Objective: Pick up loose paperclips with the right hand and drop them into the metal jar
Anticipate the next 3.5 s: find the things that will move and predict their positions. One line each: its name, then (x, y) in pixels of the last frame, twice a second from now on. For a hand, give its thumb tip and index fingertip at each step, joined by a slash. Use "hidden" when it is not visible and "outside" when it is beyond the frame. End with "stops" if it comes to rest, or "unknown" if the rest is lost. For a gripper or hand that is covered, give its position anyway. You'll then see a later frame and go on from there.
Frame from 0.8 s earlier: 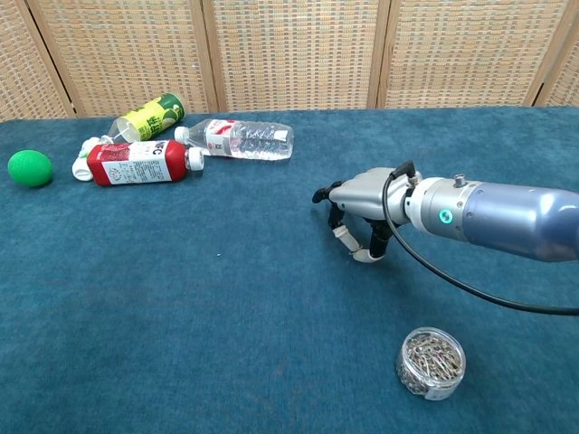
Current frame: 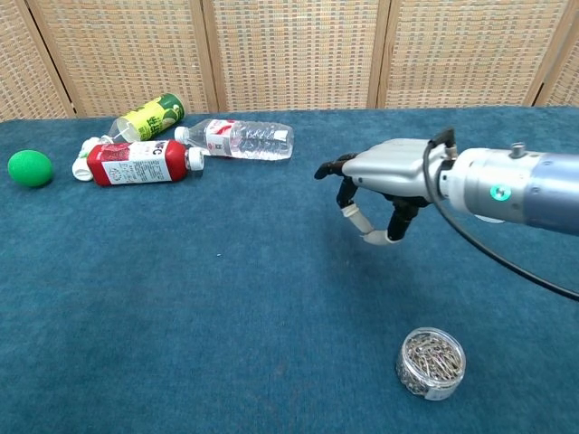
small metal paperclip: (365, 234) (431, 298) (435, 334) hidden hidden hidden hidden hidden
five-fingered robot hand: (365, 238)/(370, 231) (429, 302)/(434, 295) (433, 337)/(438, 330) (415, 350)/(421, 342) (431, 352)/(431, 344) (467, 316)/(427, 277) (503, 256)/(414, 175) outside

